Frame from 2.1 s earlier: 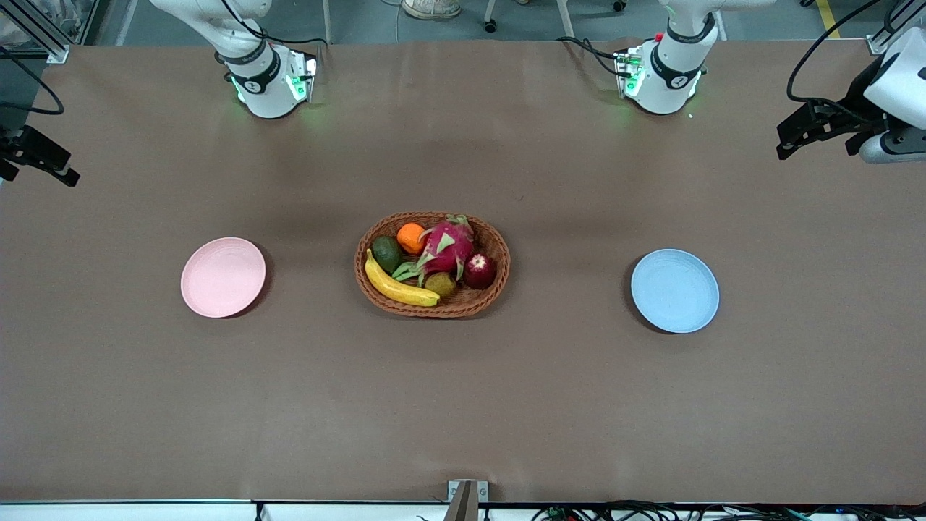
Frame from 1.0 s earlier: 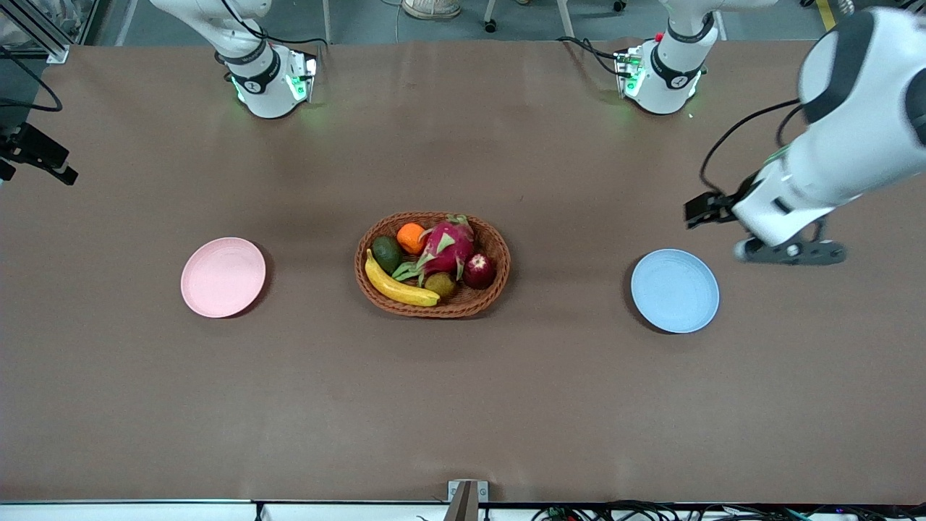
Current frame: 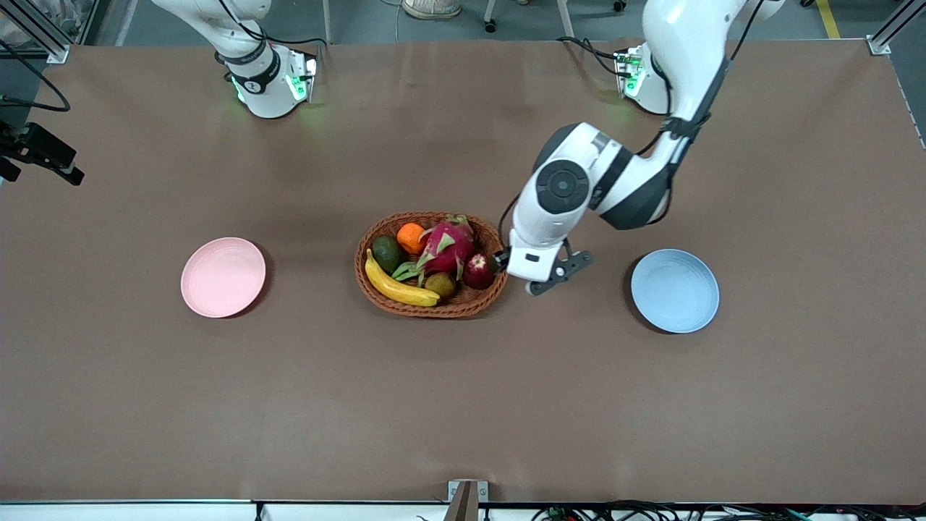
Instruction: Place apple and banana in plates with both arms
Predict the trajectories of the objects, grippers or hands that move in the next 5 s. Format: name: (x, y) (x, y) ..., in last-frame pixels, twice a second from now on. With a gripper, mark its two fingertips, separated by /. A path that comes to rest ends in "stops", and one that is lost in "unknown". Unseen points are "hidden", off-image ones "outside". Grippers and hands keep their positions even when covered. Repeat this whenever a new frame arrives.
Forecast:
red apple: (479, 271) (479, 271) (479, 271) (479, 271) (479, 270) (484, 267) (573, 279) (620, 284) (649, 287) (678, 289) (676, 288)
robot's left gripper: (502, 268)/(538, 247) (471, 277)/(499, 252) (468, 279)/(494, 253) (468, 278)/(487, 258) (467, 279)/(485, 260) (471, 270)/(491, 250) (563, 287)/(588, 268) (645, 294)/(671, 277) (657, 297)/(681, 283) (673, 296)/(696, 283) (669, 294)/(692, 282)
robot's right gripper: (20, 181)/(79, 184) (27, 182)/(85, 186) (17, 182)/(78, 185) (34, 189)/(95, 188) (29, 199)/(90, 200) (88, 241)/(139, 241) (199, 266)/(246, 257) (263, 268)/(305, 253) (299, 265)/(338, 251) (337, 256)/(369, 245) (348, 261)/(371, 253)

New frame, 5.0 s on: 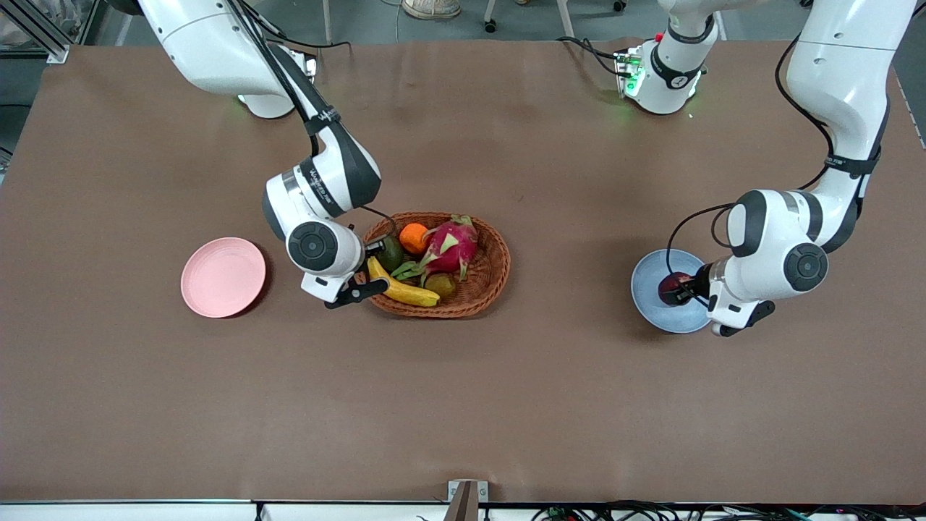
yellow banana: (396, 287) (396, 287) (396, 287) (396, 287) (396, 287) (385, 297) (336, 306) (204, 314) (209, 284) (229, 270) (234, 269)
robot's left gripper: (669, 294)/(692, 282) (668, 299)/(700, 282) (719, 292)/(763, 281) (774, 246)/(831, 234) (785, 201)/(847, 192) (758, 163)/(820, 158) (758, 166)/(820, 160) (770, 166)/(832, 162) (787, 164)/(850, 160) stops
robot's right gripper: (348, 261)/(371, 253) (354, 258)/(377, 250) (357, 257)/(379, 249) (359, 256)/(378, 249) (363, 255)/(376, 250) (368, 253)/(372, 252) (305, 268)/(308, 268) (191, 265)/(194, 266) (196, 237)/(199, 238) (206, 230)/(218, 234) (118, 241)/(158, 254)

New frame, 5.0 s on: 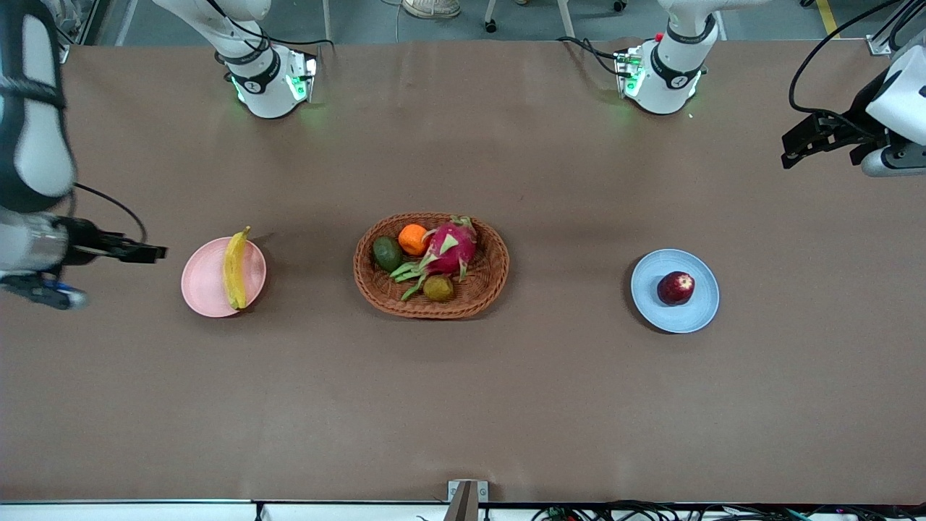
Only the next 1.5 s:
robot's right gripper: (121, 241)/(161, 254) (27, 247)/(80, 248) (10, 237)/(67, 239) outside/(58, 235)

